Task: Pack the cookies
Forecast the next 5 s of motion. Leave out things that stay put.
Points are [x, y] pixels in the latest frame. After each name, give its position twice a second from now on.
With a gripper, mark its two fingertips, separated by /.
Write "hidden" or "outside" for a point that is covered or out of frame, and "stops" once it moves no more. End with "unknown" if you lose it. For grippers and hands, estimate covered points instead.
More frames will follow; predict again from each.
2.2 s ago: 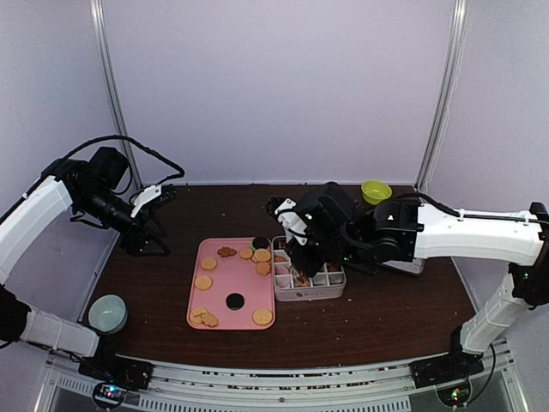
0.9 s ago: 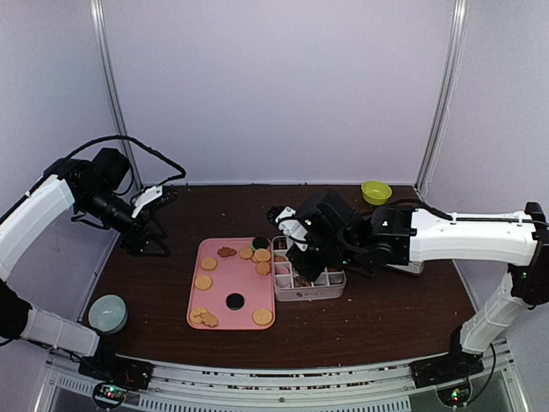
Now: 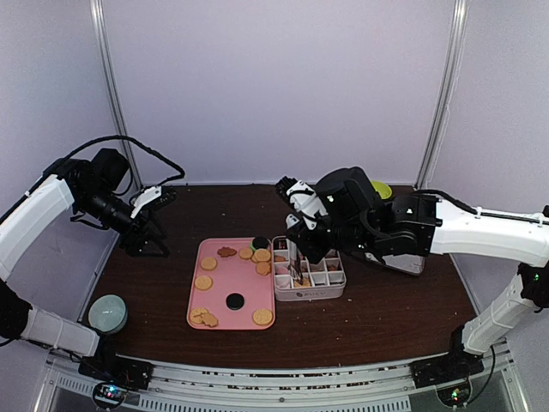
white-handled metal tongs: [295, 245] [290, 228] [266, 222] [246, 233] [238, 254] [222, 270] [211, 281] [210, 282] [208, 282] [209, 274] [206, 270]
robot's left gripper: [167, 237]/[168, 254] [167, 237]/[168, 254] [159, 232]/[162, 245] [160, 232]/[162, 245] [160, 232]/[162, 245] [163, 241]/[166, 252] [170, 267]/[174, 274] [179, 277]/[181, 282] [181, 280]/[181, 281] [183, 280]/[183, 280] [174, 261]/[175, 261]
robot's right gripper: [288, 233]/[294, 227] [285, 213]/[291, 207] [243, 201]/[251, 197] [236, 219]/[246, 213] [235, 228]/[246, 222] [231, 231]/[246, 224] [246, 241]/[264, 232] [263, 228]/[283, 220] [264, 229]/[284, 220] [266, 229]/[286, 221] [269, 225]/[291, 215]

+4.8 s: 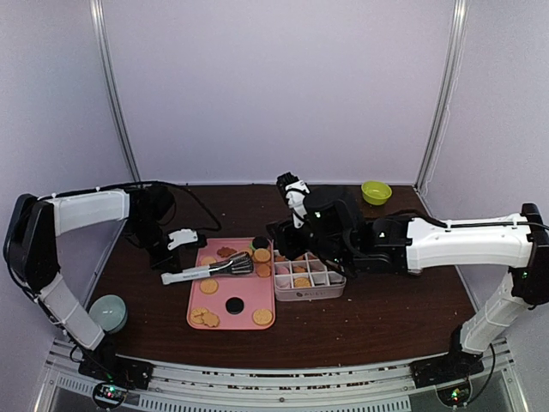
white-handled metal tongs: [208, 270] [204, 270] [200, 281] [200, 281] [203, 268] [207, 250] [220, 165] [222, 147] [210, 135] [201, 134] [190, 137]
robot's left gripper: [180, 272]/[180, 273] [166, 244]/[166, 244] [171, 248]/[171, 249] [170, 248]/[170, 248] [170, 246]/[170, 246] [177, 207]/[165, 247] [156, 187]/[164, 238] [173, 216]/[176, 247] [183, 222]/[176, 245] [185, 219]/[175, 236] [184, 202]/[168, 215]
robot's right gripper: [268, 227]/[288, 218] [258, 215]/[278, 203] [220, 279]/[237, 258] [225, 289]/[237, 271] [226, 287]/[231, 281] [239, 270]/[239, 270] [247, 196]/[247, 196] [240, 189]/[241, 189] [214, 178]/[214, 178] [200, 179]/[201, 179] [188, 185]/[189, 185]

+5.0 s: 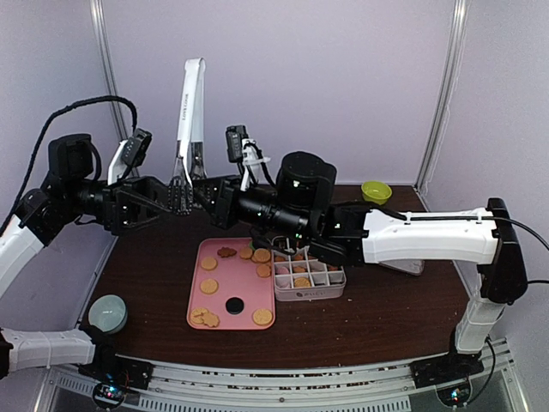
white-handled metal tongs: [189, 137] [184, 152] [190, 180] [194, 210] [197, 215] [200, 218] [236, 215] [250, 230] [254, 240] [257, 247] [257, 251]
robot's left gripper: [185, 202]/[169, 214] [183, 205]/[182, 205] [182, 241]/[182, 241] [175, 265]/[175, 265] [173, 270]/[173, 270] [171, 272]/[170, 273] [166, 241]/[166, 270] [147, 227]/[158, 250] stops
robot's right gripper: [188, 185]/[188, 185] [175, 196]/[186, 191] [219, 190]/[231, 178] [202, 193]/[210, 182] [190, 206]/[194, 201] [189, 208]/[193, 204] [230, 207]/[238, 203] [243, 225]/[253, 220] [243, 230]/[255, 224] [246, 238]/[258, 232] [246, 240]/[259, 234]

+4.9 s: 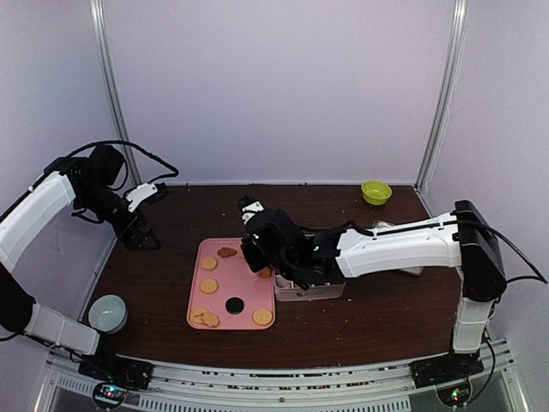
white-handled metal tongs: [257, 251] [256, 254] [257, 250] [276, 245] [317, 250] [327, 251] [327, 252] [327, 252] [292, 220] [245, 213] [244, 218]
tan flower-shaped cookie: [263, 270] [261, 270] [260, 270] hidden [318, 275] [318, 275] [319, 277] [318, 282] stops
robot's left gripper: [146, 225]/[159, 247] [147, 226]/[161, 246] [147, 224]/[161, 244] [147, 222]/[161, 242] [147, 222]/[161, 242] [147, 222]/[161, 242] [148, 222]/[161, 242] [148, 222]/[161, 242] [144, 219]/[158, 238] [137, 220]/[152, 235] [138, 223]/[153, 239]
robot's right gripper: [246, 240]/[259, 234] [239, 248]/[252, 241] [242, 246]/[252, 241] [267, 207]/[278, 203] [316, 241]/[325, 236] [318, 246]/[327, 241] [318, 247]/[328, 241] [317, 247]/[328, 241] [301, 208]/[311, 203] [230, 206]/[239, 201] [235, 209]/[245, 204]

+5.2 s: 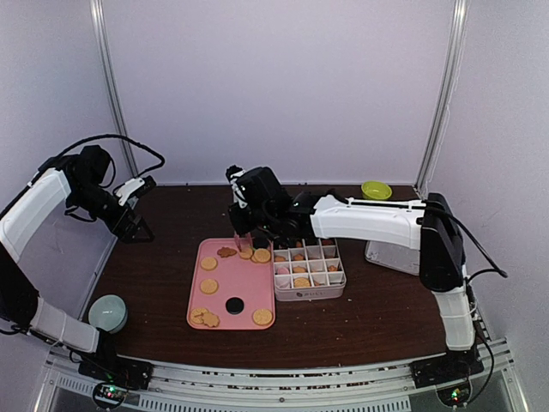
white-handled metal tongs: [243, 221] [241, 223] [242, 226] [259, 230] [306, 237] [347, 244] [346, 245] [345, 245] [312, 229] [249, 251] [231, 260]
round tan cookie: [246, 253] [246, 253] [246, 253] [260, 257] [301, 266] [336, 274] [336, 277] [336, 280] stops
robot's right gripper: [232, 212]/[244, 207] [231, 216]/[245, 210] [230, 221]/[241, 215] [232, 219]/[242, 213] [291, 205]/[303, 201] [340, 235]/[352, 231] [336, 240]/[350, 235] [336, 239]/[350, 234] [311, 213]/[325, 209] [223, 240]/[235, 235] [218, 242]/[231, 239]

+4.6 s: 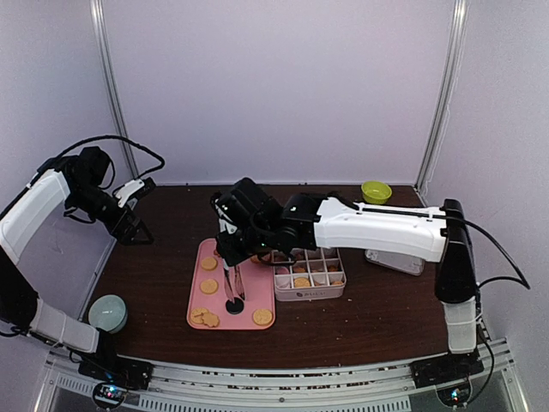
white-handled metal tongs: [230, 261] [231, 259] [240, 271] stops
black sandwich cookie: [234, 306] [235, 308] [241, 320] stops
square metal tin lid: [395, 248] [395, 248] [395, 248] [395, 248] [395, 248] [395, 248] [395, 248] [395, 251] [389, 264] stops
robot's right gripper: [220, 248]/[232, 243] [221, 242]/[233, 239] [227, 249]/[240, 247] [223, 245]/[241, 243] [325, 209]/[343, 211] [359, 248]/[375, 248] [362, 256]/[374, 257] [360, 254]/[364, 254] [356, 277]/[362, 277] [354, 259]/[363, 259] [358, 260]/[358, 260]

